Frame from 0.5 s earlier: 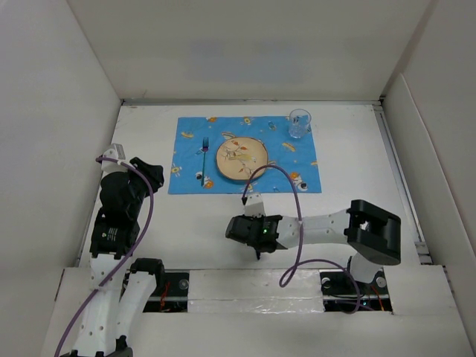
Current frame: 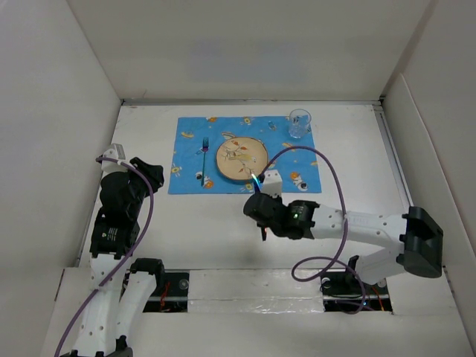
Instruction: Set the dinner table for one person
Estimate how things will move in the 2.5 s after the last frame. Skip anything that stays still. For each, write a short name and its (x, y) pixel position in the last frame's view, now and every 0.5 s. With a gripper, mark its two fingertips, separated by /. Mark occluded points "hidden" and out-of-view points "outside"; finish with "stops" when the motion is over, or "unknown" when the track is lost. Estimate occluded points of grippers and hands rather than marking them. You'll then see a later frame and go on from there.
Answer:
iridescent table knife: (260, 208) (280, 154) (280, 155) stops
robot's left gripper: (153, 170)/(161, 166) (153, 170)/(161, 166) (154, 170)/(161, 166) (154, 170)/(162, 166) (151, 170)/(163, 165) (141, 157)/(156, 152)
robot's right gripper: (260, 212)/(262, 212) (279, 158)/(281, 158) (280, 158)/(282, 157) (280, 160)/(282, 160) (277, 149)/(290, 149) (345, 136)/(368, 140)

